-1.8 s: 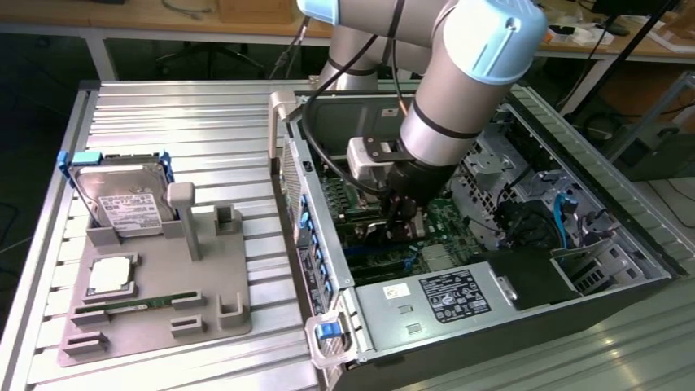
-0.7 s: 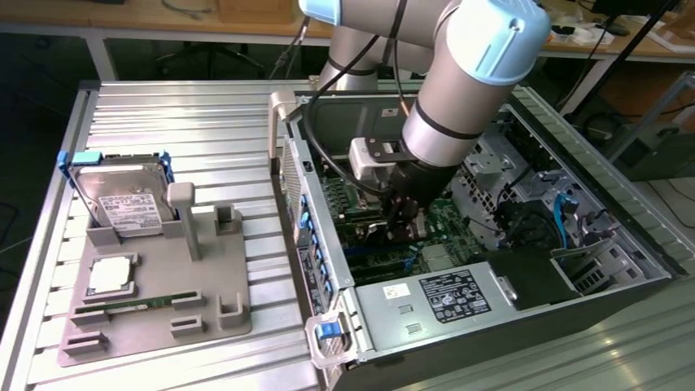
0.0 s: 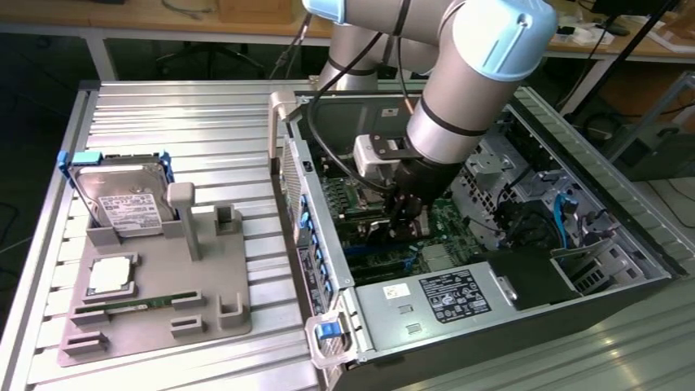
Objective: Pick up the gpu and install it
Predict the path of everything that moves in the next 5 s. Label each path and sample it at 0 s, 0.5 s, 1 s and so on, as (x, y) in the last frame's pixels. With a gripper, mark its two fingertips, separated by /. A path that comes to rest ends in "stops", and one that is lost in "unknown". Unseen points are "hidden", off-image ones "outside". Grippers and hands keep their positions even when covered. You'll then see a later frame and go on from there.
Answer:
graphics card: (381, 229) (383, 228) (385, 226) (389, 225) (393, 223) (395, 222) (397, 221) (399, 221) (396, 223) (390, 225) (384, 226)
gripper: (384, 227)/(388, 237) (385, 226)/(389, 236) (386, 226)/(390, 236) (390, 223)/(394, 233) (395, 221)/(399, 231) (399, 218)/(403, 228) (399, 219)/(403, 228) (399, 219)/(404, 229) (398, 221)/(403, 231) (393, 223)/(397, 233) (386, 225)/(390, 235)

